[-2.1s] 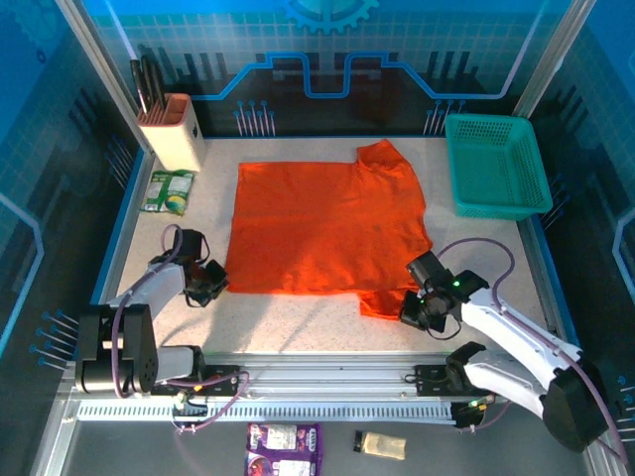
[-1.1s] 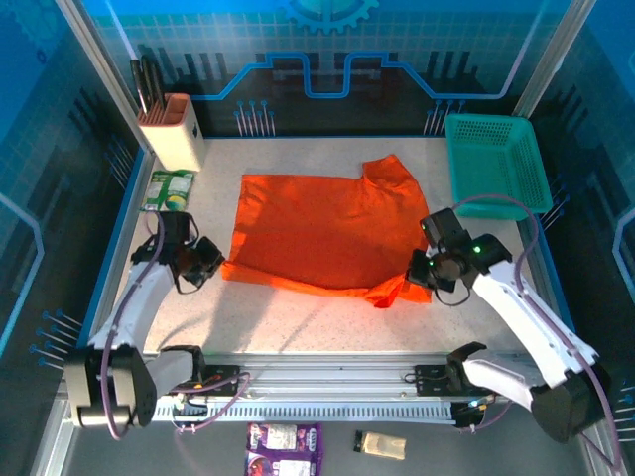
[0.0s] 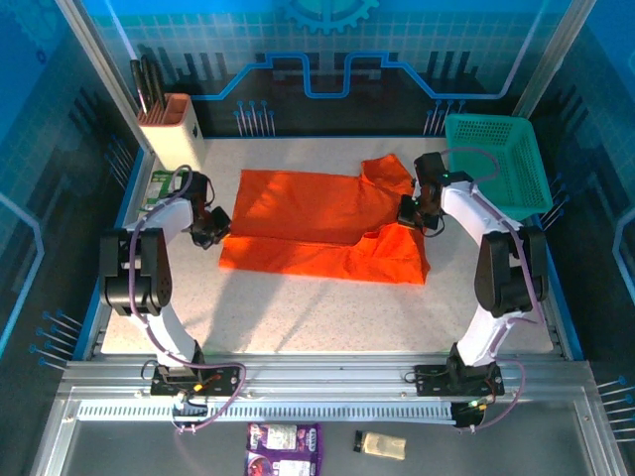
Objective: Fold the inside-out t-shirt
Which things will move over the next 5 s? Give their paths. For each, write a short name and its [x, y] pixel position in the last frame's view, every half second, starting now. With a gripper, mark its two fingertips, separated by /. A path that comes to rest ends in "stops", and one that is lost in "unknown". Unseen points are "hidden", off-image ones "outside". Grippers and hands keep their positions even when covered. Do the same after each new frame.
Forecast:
orange t-shirt: [328, 223] [328, 223] [328, 223] [329, 223] [329, 223] [328, 229] [329, 240] [329, 241] [328, 240] [328, 240] [328, 248]
robot's left gripper: [226, 236]/[226, 236] [225, 226]/[230, 221] [241, 242]/[246, 238] [234, 257]/[240, 254] [233, 258]/[239, 254] [240, 269]/[246, 265] [235, 292]/[240, 287] [239, 268]/[244, 264] [241, 268]/[246, 263] [249, 255]/[254, 252] [249, 257]/[254, 253]
robot's right gripper: [403, 224]/[404, 224] [398, 217]/[409, 220] [386, 251]/[407, 259] [391, 261]/[411, 272] [398, 255]/[417, 266] [384, 267]/[403, 279] [395, 279]/[414, 291] [354, 249]/[371, 257] [345, 248]/[359, 256] [358, 231]/[373, 240] [392, 259]/[407, 270]

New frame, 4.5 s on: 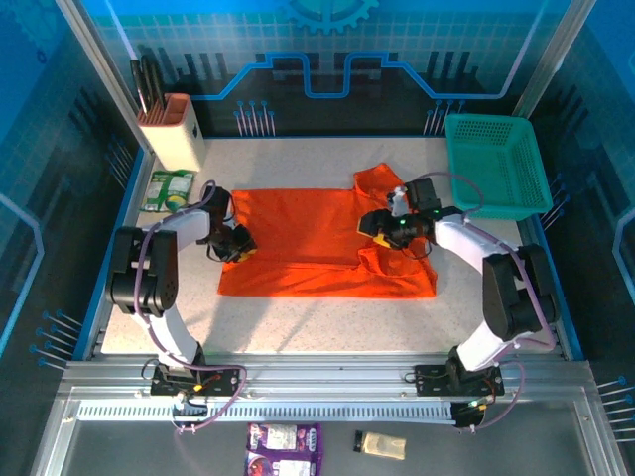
orange t-shirt: [328, 240] [328, 248] [327, 254] stops
robot's left gripper: [249, 255]/[254, 252] [249, 257]/[254, 254] [242, 268]/[247, 264] [231, 210]/[241, 207] [229, 201]/[236, 200] [230, 207]/[237, 207] [231, 208]/[239, 208] [231, 208]/[239, 207] [231, 199]/[240, 199] [231, 205]/[238, 204] [229, 204]/[237, 204]
robot's right gripper: [359, 231]/[374, 240] [392, 259]/[407, 270] [396, 268]/[412, 280] [396, 218]/[411, 224] [393, 199]/[407, 203] [390, 188]/[404, 191] [393, 185]/[407, 185] [383, 181]/[393, 179] stops

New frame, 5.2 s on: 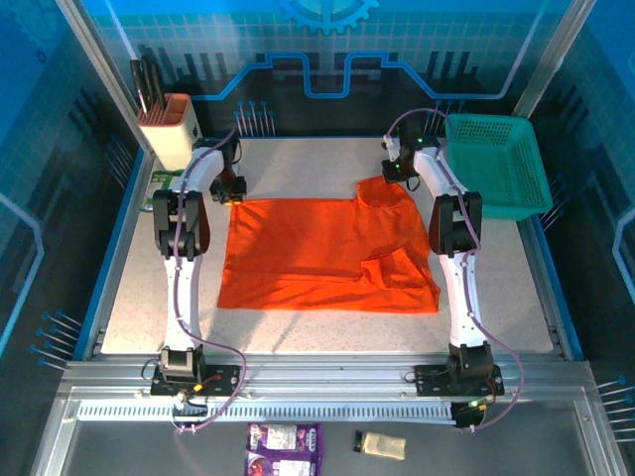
orange t-shirt: [328, 253] [327, 246] [330, 242] [331, 250] [331, 258] [331, 258] [331, 258] [331, 258] [330, 255] [325, 242] [319, 238]
robot's left gripper: [232, 204]/[235, 204] [233, 194]/[233, 194] [228, 192]/[228, 191] [225, 220]/[226, 220] [224, 244]/[225, 244] [221, 257]/[229, 254] [239, 239]/[246, 237] [249, 263]/[254, 261] [252, 247]/[256, 246] [255, 273]/[258, 272] [290, 296]/[295, 294]
robot's right gripper: [386, 179]/[389, 179] [399, 167]/[400, 167] [411, 167]/[411, 167] [418, 207]/[418, 207] [420, 243]/[420, 243] [413, 266]/[421, 268] [385, 249]/[395, 250] [374, 283]/[381, 284] [364, 256]/[377, 258] [356, 222]/[366, 226] [330, 186]/[339, 190]

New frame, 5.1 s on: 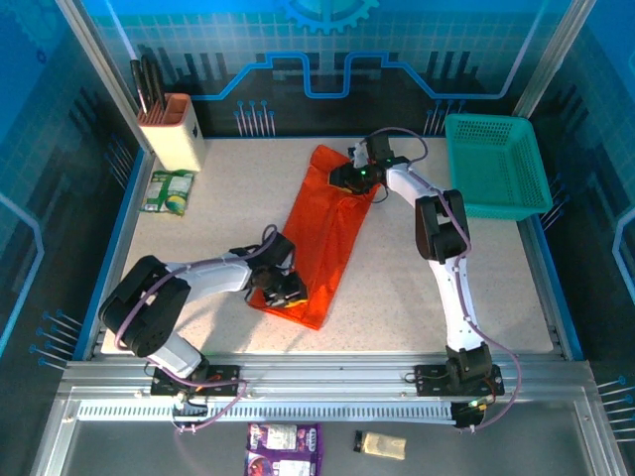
robot's left gripper: [300, 301]/[305, 299] [301, 283]/[306, 281] [274, 301]/[278, 300] [296, 312]/[300, 311] [296, 299]/[299, 298] [294, 310]/[297, 310] [300, 309]/[303, 309] [294, 324]/[296, 323] [287, 315]/[290, 314] [285, 316]/[289, 315] [281, 322]/[288, 320]
robot's right gripper: [328, 184]/[338, 188] [330, 177]/[339, 183] [322, 196]/[332, 203] [328, 193]/[338, 199] [318, 252]/[329, 256] [319, 315]/[331, 318] [320, 314]/[332, 317] [322, 322]/[334, 325] [351, 323]/[363, 326] [353, 331]/[362, 334] [356, 331]/[358, 332]

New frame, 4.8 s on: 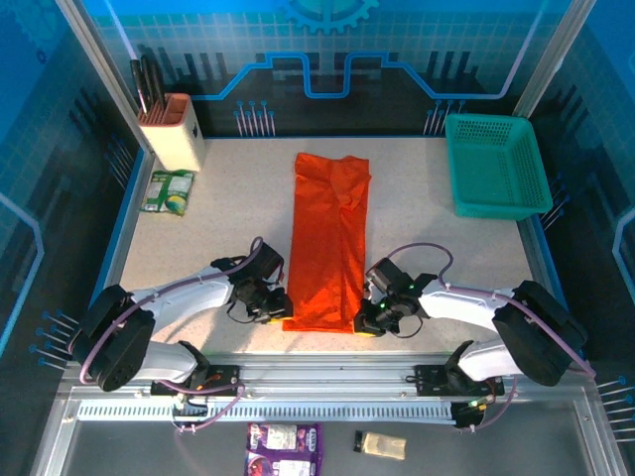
orange t-shirt: [328, 243] [328, 246] [328, 248] [329, 246] [330, 237] [331, 228] [333, 209] [333, 206] [333, 213] [332, 222] [331, 230]
robot's left gripper: [282, 319]/[290, 317] [281, 327]/[288, 325] [287, 328]/[287, 328] [288, 344]/[288, 344] [294, 291]/[294, 291] [292, 216]/[293, 216] [295, 166]/[305, 166] [307, 158]/[317, 157] [310, 170]/[318, 167] [298, 209]/[305, 205] [287, 241]/[294, 237]
robot's right gripper: [356, 331]/[358, 332] [356, 331]/[358, 332] [359, 332]/[359, 332] [370, 346]/[370, 346] [373, 299]/[374, 299] [366, 220]/[366, 220] [358, 161]/[368, 164] [339, 193]/[351, 197] [337, 233]/[347, 238] [351, 228]/[362, 233] [350, 259]/[361, 263]

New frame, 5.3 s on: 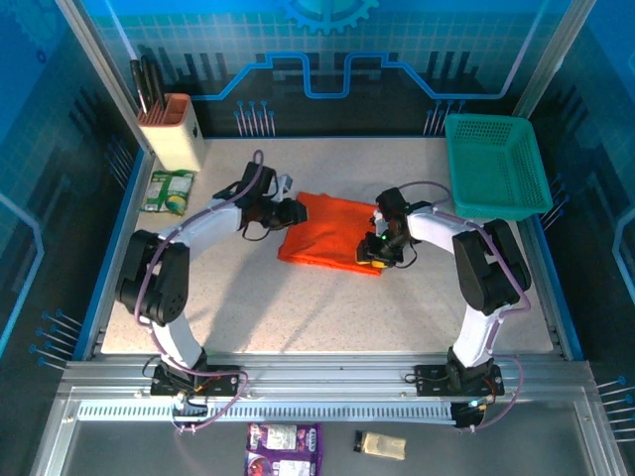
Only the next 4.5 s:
orange t-shirt: [335, 234] [333, 241] [335, 254] [338, 266] [338, 266] [338, 266] [337, 267] [337, 267] [347, 265] [362, 262]
robot's left gripper: [298, 221]/[306, 219] [298, 246]/[303, 245] [285, 277]/[289, 275] [331, 251]/[336, 250] [341, 256]/[342, 256] [339, 262]/[340, 262] [339, 262]/[340, 262] [337, 256]/[339, 256] [286, 264]/[287, 264] [308, 270]/[308, 270]
robot's right gripper: [360, 262]/[372, 265] [356, 263]/[368, 266] [366, 290]/[378, 292] [378, 266]/[390, 269] [384, 263]/[393, 266] [384, 267]/[392, 269] [383, 271]/[388, 273] [385, 274]/[390, 276] [394, 272]/[394, 272] [417, 256]/[418, 256]

